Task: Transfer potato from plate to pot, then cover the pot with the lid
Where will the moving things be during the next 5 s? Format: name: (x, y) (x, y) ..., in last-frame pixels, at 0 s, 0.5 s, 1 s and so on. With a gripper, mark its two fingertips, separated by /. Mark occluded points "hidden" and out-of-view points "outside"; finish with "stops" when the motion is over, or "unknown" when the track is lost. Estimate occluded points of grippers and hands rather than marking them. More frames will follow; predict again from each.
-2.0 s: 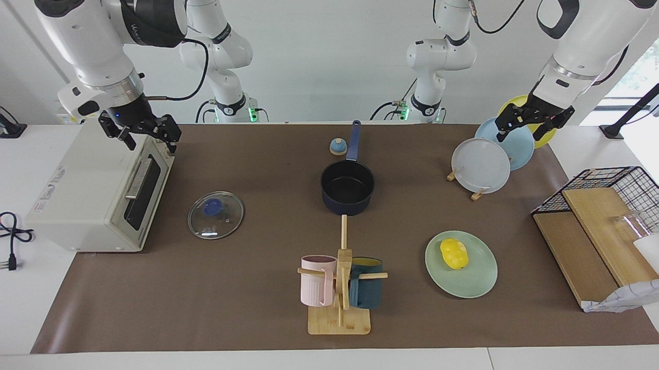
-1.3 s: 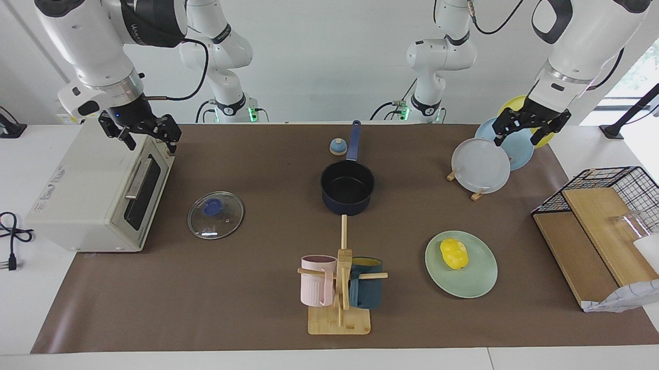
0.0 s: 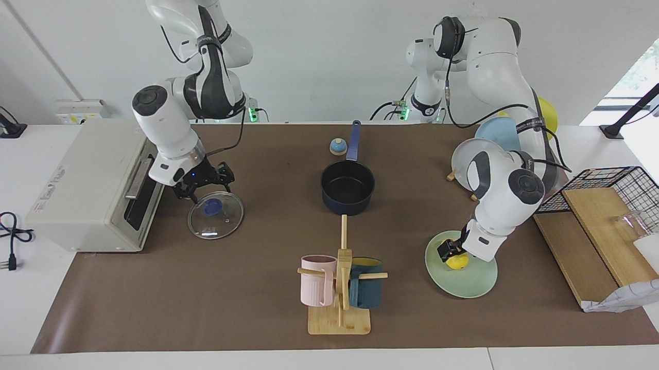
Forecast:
yellow potato: (454, 253) (454, 253) (454, 253) (450, 237) (424, 195) (362, 180) (351, 180) (347, 185) stops
glass lid with blue knob: (215, 215) (215, 215) (215, 215) (216, 215) (216, 214) (214, 213) (229, 207) (251, 200) (254, 199) (255, 199) (290, 187)
robot's left gripper: (445, 260)/(473, 255) (439, 260)/(466, 254) (445, 260)/(464, 255) (450, 255)/(469, 250) (410, 193)/(430, 189) (351, 183)/(370, 181) (341, 182)/(359, 181) (338, 189)/(355, 188) (336, 191)/(353, 190) (343, 186)/(371, 183) (416, 159)/(448, 157)
robot's right gripper: (196, 200)/(227, 191) (201, 216)/(230, 205) (198, 216)/(226, 206) (203, 214)/(226, 205) (206, 213)/(225, 206) (207, 211)/(225, 204) (218, 205)/(237, 198) (243, 198)/(261, 192) (247, 196)/(265, 190) (248, 196)/(267, 190) (288, 180)/(307, 176)

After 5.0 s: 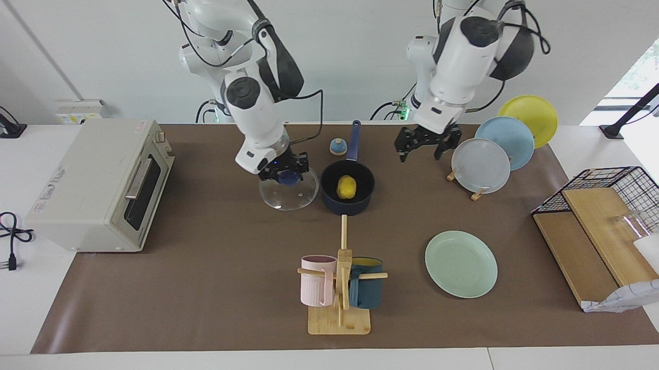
glass lid with blue knob: (288, 187) (309, 183) (330, 179) (347, 176) stops
robot's left gripper: (405, 161)/(436, 159) (491, 155)/(524, 155) (495, 132)/(530, 133) (494, 128)/(529, 129) (493, 129)/(528, 129) (493, 131)/(527, 129) stops
robot's right gripper: (281, 183)/(300, 179) (339, 158)/(358, 155) (341, 166)/(359, 163) (340, 171)/(359, 168) (340, 172)/(358, 169) (339, 174)/(357, 172) (340, 177)/(358, 174) stops

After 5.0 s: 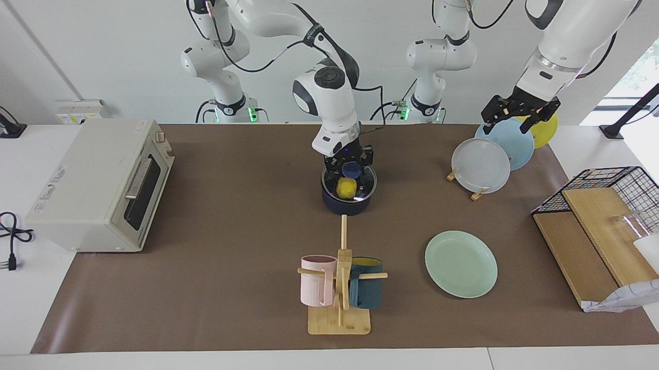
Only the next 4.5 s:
robot's right gripper: (344, 178)/(362, 175) (339, 178)/(365, 173) (336, 177)/(364, 172) (301, 161)/(335, 157) (202, 143)/(240, 141) (175, 137)/(212, 138) (168, 138)/(204, 140) (160, 140)/(197, 141) (158, 140)/(194, 142) (149, 139)/(185, 142)

